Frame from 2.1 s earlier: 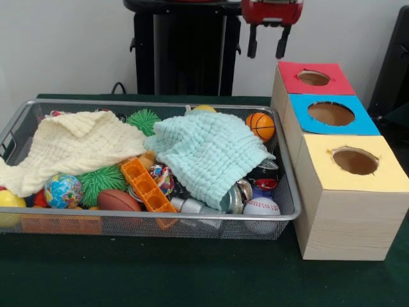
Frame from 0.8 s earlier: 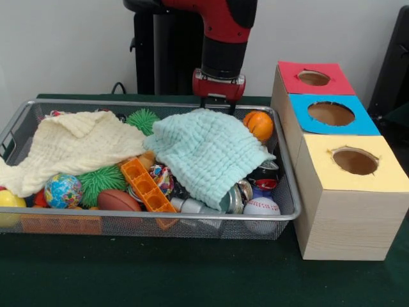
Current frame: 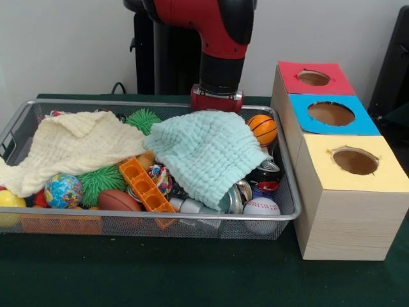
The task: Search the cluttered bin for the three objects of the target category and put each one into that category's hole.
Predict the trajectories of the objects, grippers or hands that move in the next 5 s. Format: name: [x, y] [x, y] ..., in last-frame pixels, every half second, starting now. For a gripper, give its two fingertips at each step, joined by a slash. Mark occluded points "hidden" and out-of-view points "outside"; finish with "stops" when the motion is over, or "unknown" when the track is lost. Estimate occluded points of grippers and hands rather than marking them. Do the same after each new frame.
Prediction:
light blue cloth: [203, 154] [204, 152] [204, 152] [204, 152] [204, 152] [204, 152] [206, 152] [206, 151] [201, 141] [185, 116] [145, 95]
gripper: [221, 144]/[202, 141] [240, 119]/[221, 117] [251, 106]/[230, 103] [246, 109]/[223, 105] [239, 114]/[216, 110] [231, 132]/[210, 127] [226, 142]/[206, 138] [212, 144]/[212, 143] [210, 123]/[210, 123] [195, 78]/[195, 78] [137, 58]/[137, 58]

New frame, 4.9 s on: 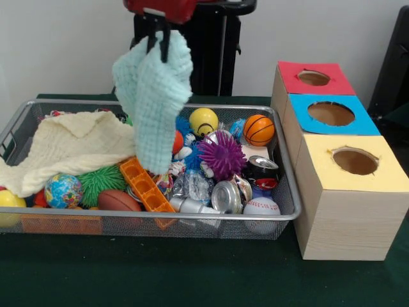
light blue cloth: [154, 95] [107, 96] [103, 98] [104, 109] [109, 129] stops
gripper: [155, 60]/[154, 60] [101, 55]/[101, 55] [89, 55]/[88, 55] [104, 66]/[82, 60] [116, 68]/[93, 62] [145, 57]/[120, 52] [180, 68]/[154, 64] [216, 97]/[189, 97] [238, 144]/[211, 146] [254, 175]/[226, 178] [235, 194]/[205, 197]

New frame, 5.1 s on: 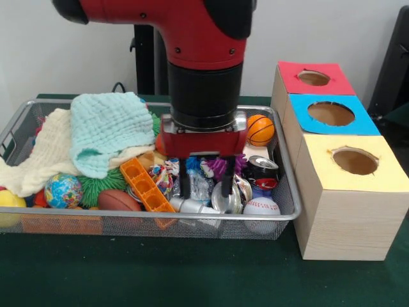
gripper: [226, 196]/[196, 198] [168, 201]/[139, 201] [168, 191]/[141, 192] [183, 187]/[158, 188] [187, 191]/[162, 193] [194, 194]/[170, 197] [206, 194]/[181, 199] [226, 181]/[203, 190] [241, 176]/[220, 189] [247, 171]/[230, 187] [238, 177]/[221, 192]

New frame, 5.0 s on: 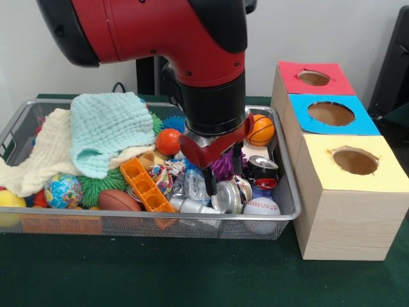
purple spiky ball: [222, 156] [222, 156] [222, 156] [222, 156] [222, 156] [225, 158] [227, 159] stops
gripper: [235, 180]/[217, 195] [214, 192]/[195, 207] [196, 191]/[176, 206] [193, 178]/[174, 192] [198, 161]/[181, 175] [208, 173]/[193, 188] [215, 186]/[199, 200] [216, 189]/[200, 202] [215, 191]/[201, 204] [213, 192]/[199, 203] [208, 192]/[194, 201]

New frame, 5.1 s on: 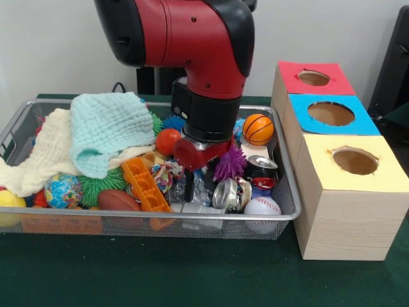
orange toy block: [147, 193] [143, 193] [141, 193] stops
multicoloured rope toy: [166, 175] [160, 175] [157, 174] [158, 175] [161, 178] [161, 178] [160, 177] [160, 177] [162, 175] stops
gripper: [206, 192]/[193, 201] [177, 195]/[177, 195] [174, 192]/[174, 192] [167, 190]/[167, 190] [172, 192]/[165, 195] [171, 189]/[153, 196] [170, 188]/[150, 195] [170, 187]/[151, 194] [173, 179]/[153, 185] [174, 173]/[154, 179] [175, 184]/[156, 190]

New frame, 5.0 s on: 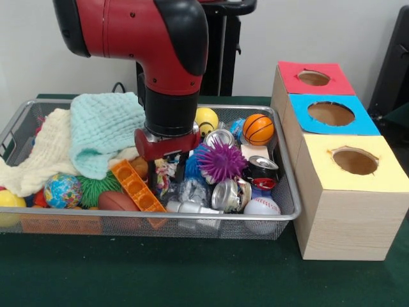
crushed clear plastic bottle: [187, 194] [190, 196] [191, 195] [189, 194] [191, 196] [193, 203] [192, 212] stops
purple spiky ball: [222, 161] [222, 161] [223, 159] [224, 159] [224, 163] [225, 166] [226, 167] [226, 166] [228, 167] [231, 167] [233, 166]
multicoloured rope toy: [164, 175] [167, 175] [168, 171] [167, 169] [168, 174] [168, 179] [168, 185] [169, 189] [169, 186] [170, 183] [171, 180]
silver plastic bottle: [195, 214] [197, 214] [197, 214] [197, 215] [197, 215] [198, 214] [201, 214] [203, 214] [203, 214] [208, 213] [213, 212]
gripper: [174, 176]/[154, 182] [177, 187]/[158, 193] [182, 185]/[163, 191] [195, 172]/[177, 178] [198, 173]/[180, 179] [203, 185]/[184, 191] [202, 192]/[182, 197] [203, 208]/[182, 213] [205, 208]/[183, 212] [206, 208]/[186, 209] [209, 205]/[192, 205]

